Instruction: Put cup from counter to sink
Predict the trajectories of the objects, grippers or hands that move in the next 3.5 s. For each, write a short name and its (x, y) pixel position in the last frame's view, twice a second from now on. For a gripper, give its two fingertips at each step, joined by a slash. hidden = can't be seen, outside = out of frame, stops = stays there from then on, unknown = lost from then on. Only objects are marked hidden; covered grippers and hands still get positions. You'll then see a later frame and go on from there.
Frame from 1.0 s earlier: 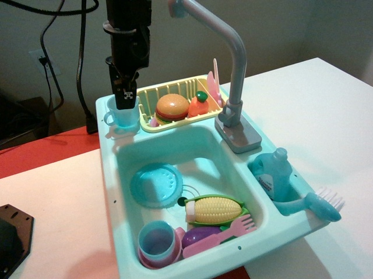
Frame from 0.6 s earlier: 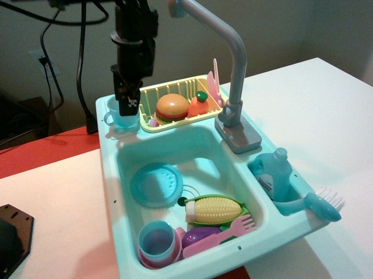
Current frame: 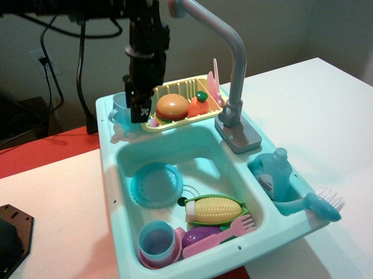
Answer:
light blue cup with handle: (128, 110) (127, 112) (132, 102) (163, 110) (181, 144) (177, 156) (168, 163) (162, 173)
black robot gripper: (139, 122)/(135, 108) (133, 126)/(132, 118) (137, 117)/(136, 111) (170, 127)/(168, 120) (188, 162)/(186, 155) (184, 174)/(182, 167) (176, 178)/(171, 166) (147, 144)/(145, 130)

